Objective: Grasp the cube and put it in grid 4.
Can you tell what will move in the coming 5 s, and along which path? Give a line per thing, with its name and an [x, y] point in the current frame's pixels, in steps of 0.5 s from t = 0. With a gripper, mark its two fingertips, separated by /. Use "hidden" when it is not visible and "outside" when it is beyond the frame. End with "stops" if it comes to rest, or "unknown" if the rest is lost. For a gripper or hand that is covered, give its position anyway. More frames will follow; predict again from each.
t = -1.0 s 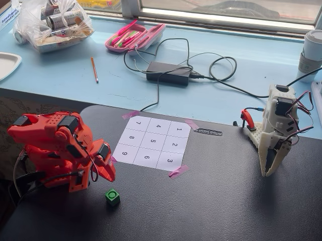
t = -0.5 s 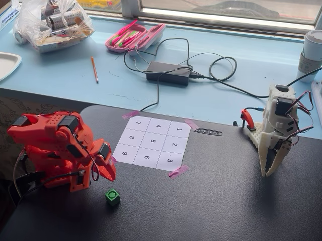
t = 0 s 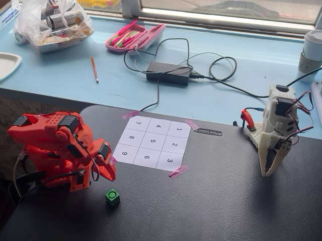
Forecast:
green cube: [112, 197] [112, 197] [112, 197] [112, 197] [112, 197] [112, 197] [112, 197] [109, 196] [110, 192] [140, 162] [146, 138]
left gripper: [114, 180]/[112, 181] [114, 180]/[112, 181] [119, 175]/[110, 177] [125, 171]/[109, 173] [121, 186]/[104, 183] [119, 197]/[101, 191] [121, 201]/[102, 193] [116, 202]/[104, 195] [116, 197]/[105, 191] [146, 164]/[134, 162] [152, 139]/[141, 140]

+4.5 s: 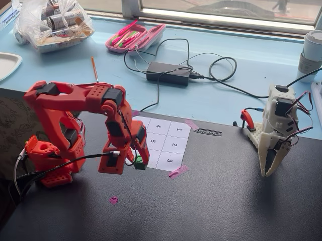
green cube: [140, 162] [146, 138] [152, 114] [154, 118] [155, 123] stops
left gripper: [146, 164]/[134, 162] [152, 139]/[141, 140] [158, 113]/[148, 117] [160, 117]/[150, 121] [161, 121]/[151, 125] [165, 122]/[150, 128] [167, 100]/[152, 103] [155, 116]/[150, 119] [140, 143]/[137, 145] [124, 171]/[122, 172] [116, 182]/[113, 182]

